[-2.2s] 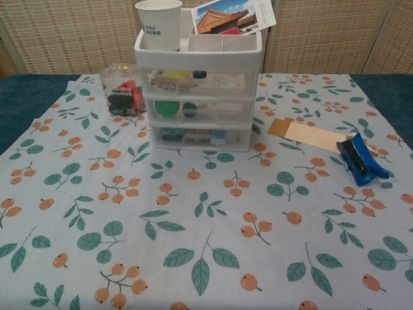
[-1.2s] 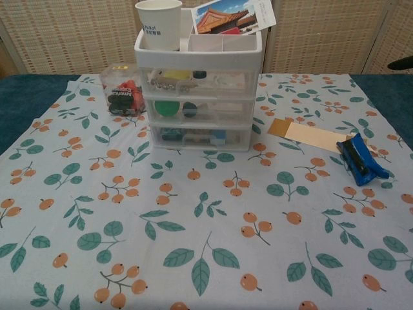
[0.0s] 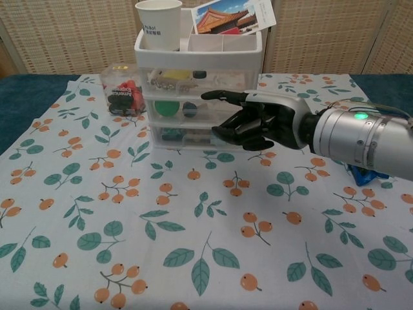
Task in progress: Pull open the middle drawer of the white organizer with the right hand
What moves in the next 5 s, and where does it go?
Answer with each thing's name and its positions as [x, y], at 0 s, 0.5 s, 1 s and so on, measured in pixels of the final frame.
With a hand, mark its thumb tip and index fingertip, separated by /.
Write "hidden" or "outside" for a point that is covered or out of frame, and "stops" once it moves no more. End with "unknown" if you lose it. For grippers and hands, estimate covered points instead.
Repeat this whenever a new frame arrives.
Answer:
clear plastic drawer: [199, 82] [199, 82] [198, 82] [196, 83] [196, 85] [196, 86] [196, 86] [196, 86] [194, 93] [192, 103] [192, 114]
black bottle cap: [199, 74] [199, 74] [198, 74] [197, 74] [198, 78] [198, 79] [198, 79] [198, 79] [196, 84] [194, 94] [192, 106]
right robot hand: [213, 130]/[202, 96] [196, 121]/[189, 90] [185, 120]/[179, 91] [182, 121]/[176, 92] [186, 124]/[176, 95] [200, 129]/[181, 94] [225, 115]/[200, 74] [241, 108]/[220, 70] [245, 111]/[220, 87] [249, 121]/[221, 101] [259, 129]/[226, 108]

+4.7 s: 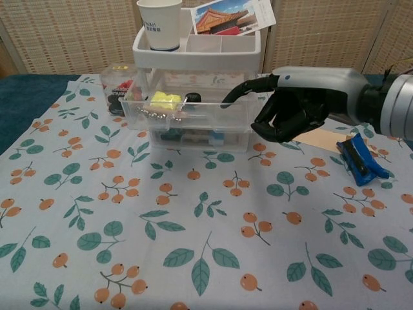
clear plastic drawer: [192, 107] [192, 119] stops
black bottle cap: [193, 99] [192, 110] [192, 108] [192, 108] [192, 108] [192, 108] [192, 108] [193, 108] [193, 109] [194, 110] [193, 102]
right robot hand: [252, 126]/[222, 106] [264, 131]/[229, 110] [258, 88]/[216, 44] [221, 69]/[183, 46] [204, 88]/[174, 74] [203, 105]/[178, 93] [207, 111]/[188, 99] [204, 111]/[185, 100] [203, 113]/[186, 104] [203, 113]/[187, 106] [202, 106]/[186, 98]

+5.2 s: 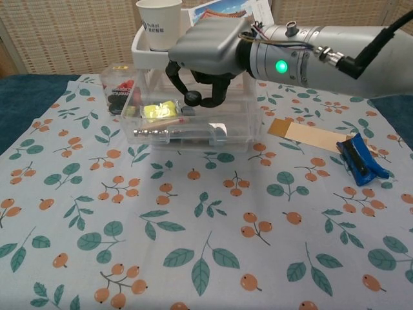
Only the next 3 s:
black bottle cap: [193, 99] [223, 59] [294, 105] [311, 167] [298, 185] [285, 203] [274, 217]
right robot hand: [201, 103]/[186, 94] [231, 65]/[215, 52] [303, 113]/[287, 98] [319, 174]/[305, 160] outside outside outside

